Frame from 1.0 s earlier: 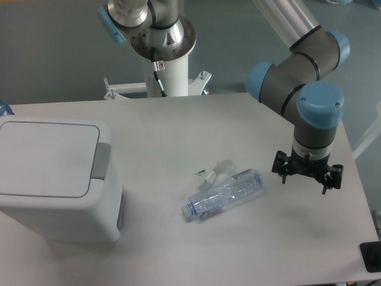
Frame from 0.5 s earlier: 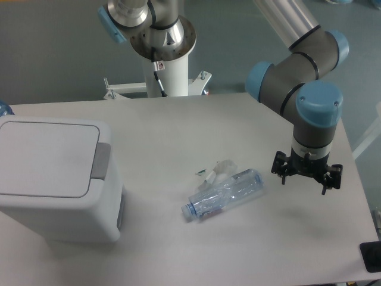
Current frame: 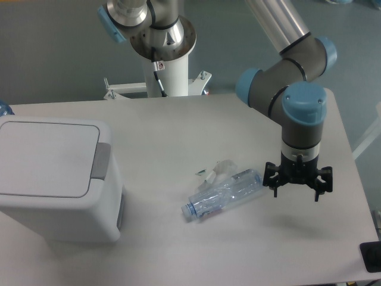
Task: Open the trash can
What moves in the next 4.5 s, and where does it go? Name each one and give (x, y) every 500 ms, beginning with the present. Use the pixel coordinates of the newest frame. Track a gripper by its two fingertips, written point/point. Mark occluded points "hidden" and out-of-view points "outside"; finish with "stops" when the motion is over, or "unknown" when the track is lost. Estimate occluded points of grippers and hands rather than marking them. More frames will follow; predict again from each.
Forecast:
white trash can lid: (48, 159) (48, 159) (48, 159) (48, 159) (48, 159) (48, 159) (48, 159) (39, 156) (20, 151) (5, 146)
gripper: (316, 198)/(279, 194) (287, 207)/(247, 210) (228, 204)/(182, 201) (165, 169)/(119, 161) (156, 170)/(111, 163) (155, 171)/(111, 163) (146, 170)/(101, 161) (150, 172)/(105, 165) (150, 173)/(106, 166) (216, 175)/(172, 174)

